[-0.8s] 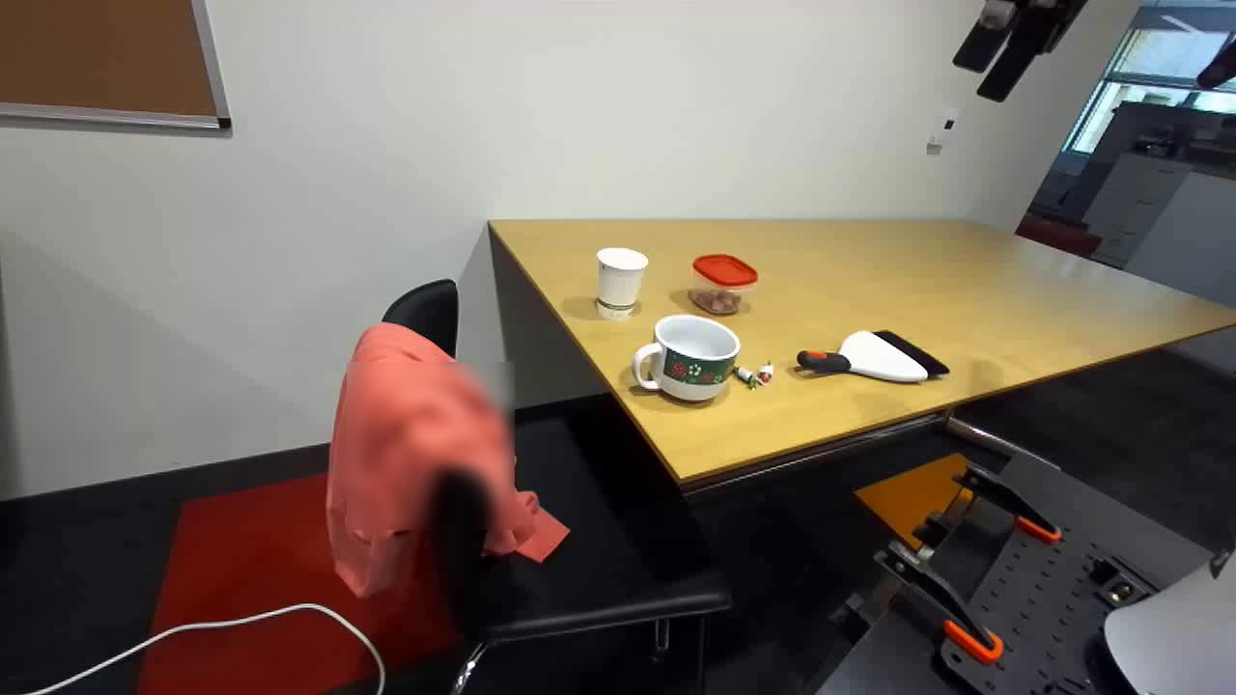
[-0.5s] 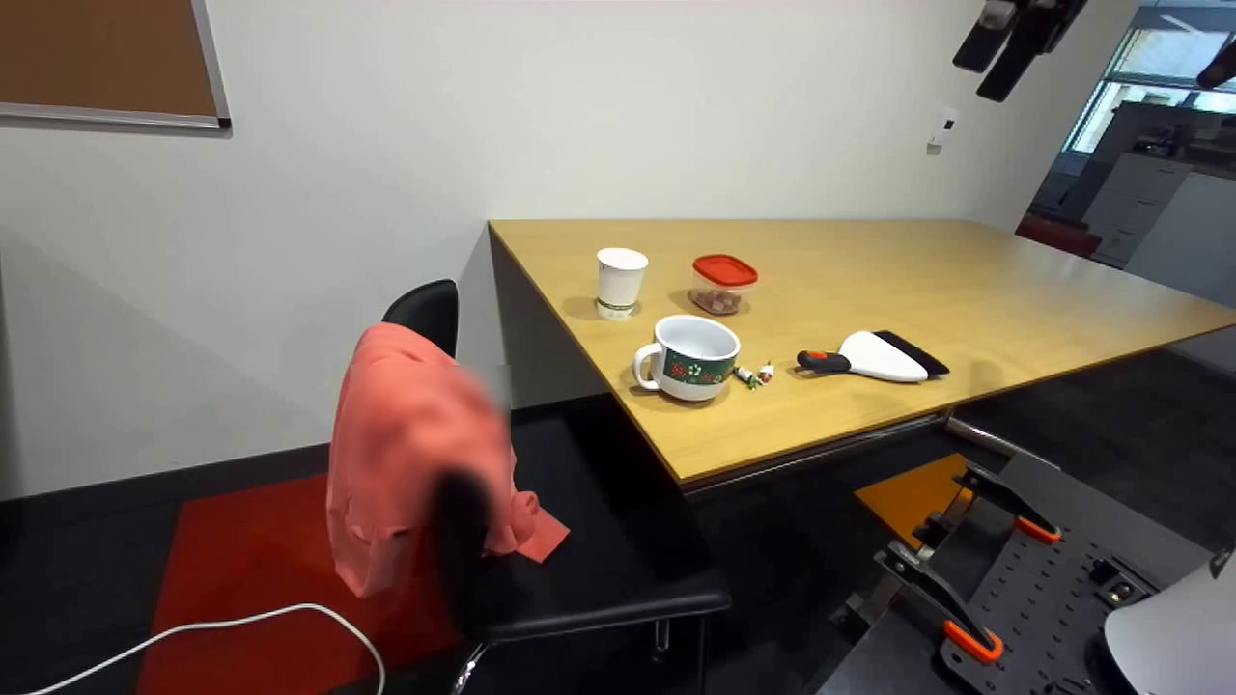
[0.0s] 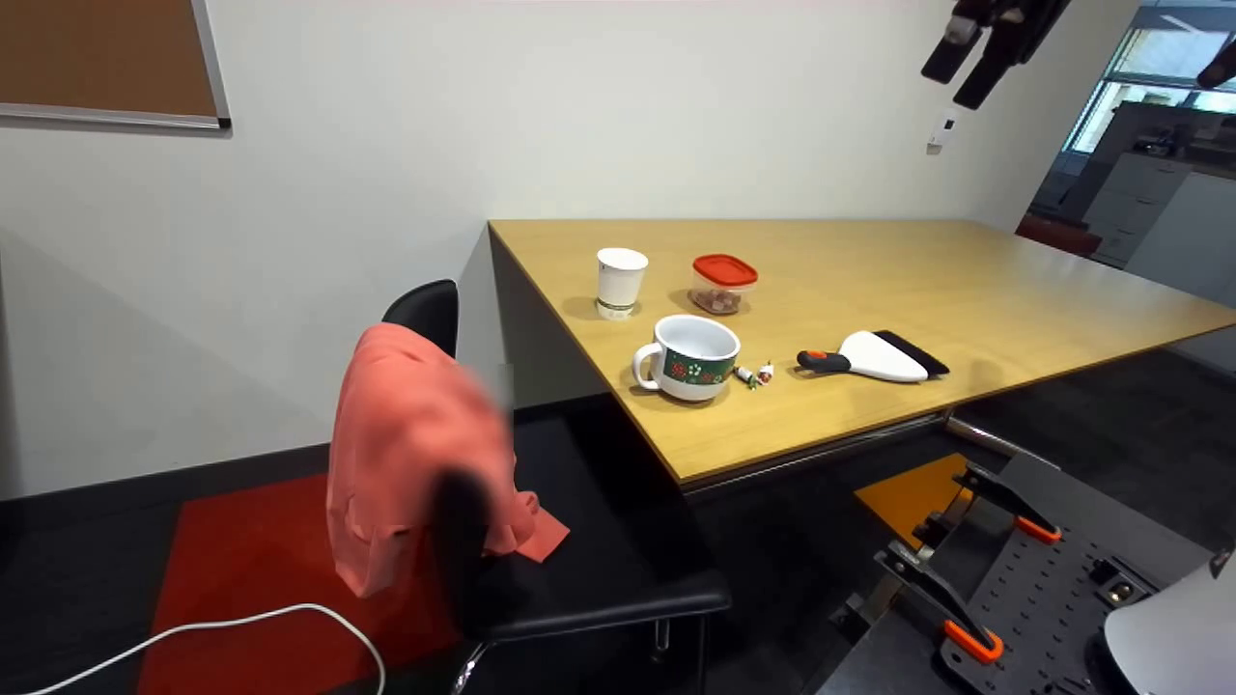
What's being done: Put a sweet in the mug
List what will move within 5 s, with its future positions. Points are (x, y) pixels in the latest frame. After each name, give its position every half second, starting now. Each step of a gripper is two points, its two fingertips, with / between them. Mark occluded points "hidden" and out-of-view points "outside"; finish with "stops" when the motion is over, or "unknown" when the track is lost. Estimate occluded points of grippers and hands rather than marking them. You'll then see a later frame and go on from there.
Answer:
gripper: (958, 104)/(932, 80) (885, 194)/(841, 192) (881, 243)/(832, 247) (881, 243)/(831, 245) (869, 259)/(816, 257) (832, 301)/(782, 301) (794, 318)/(746, 318) (763, 326)/(728, 326) (746, 341)/(710, 339) (740, 352)/(709, 351) (730, 359)/(717, 359)

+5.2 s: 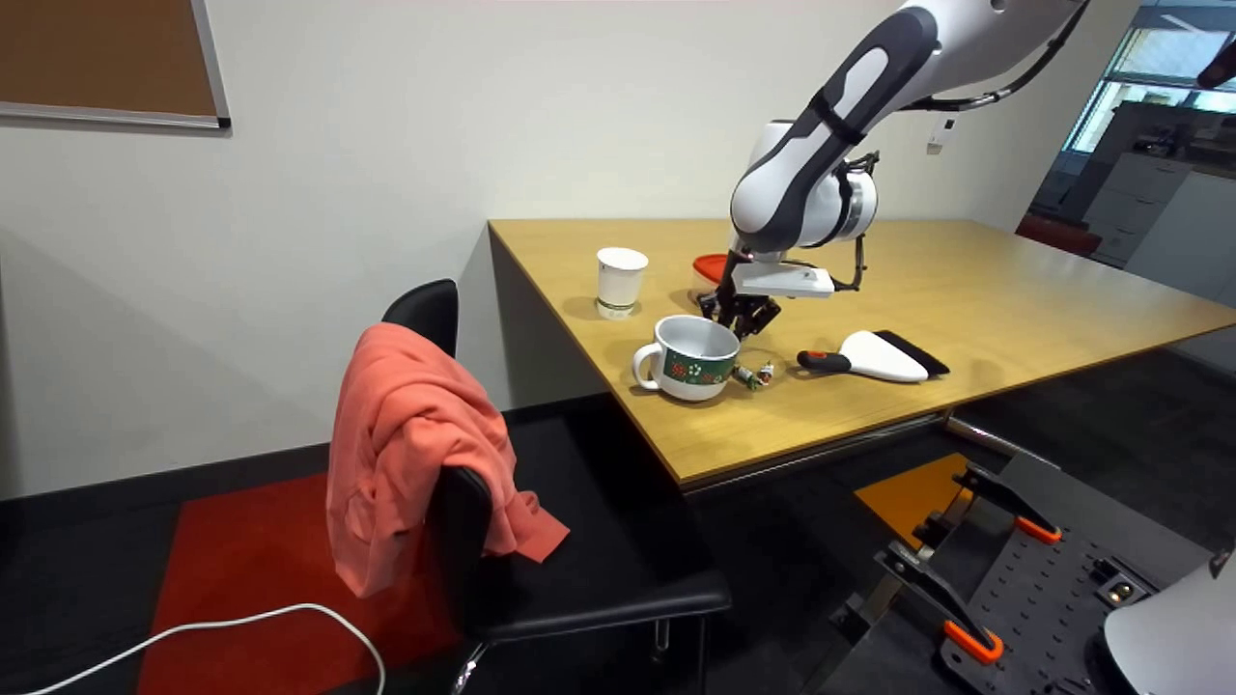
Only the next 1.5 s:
gripper: (730, 351)/(718, 351) (743, 288)/(731, 287) (755, 274)/(743, 274) (739, 299)/(728, 299)

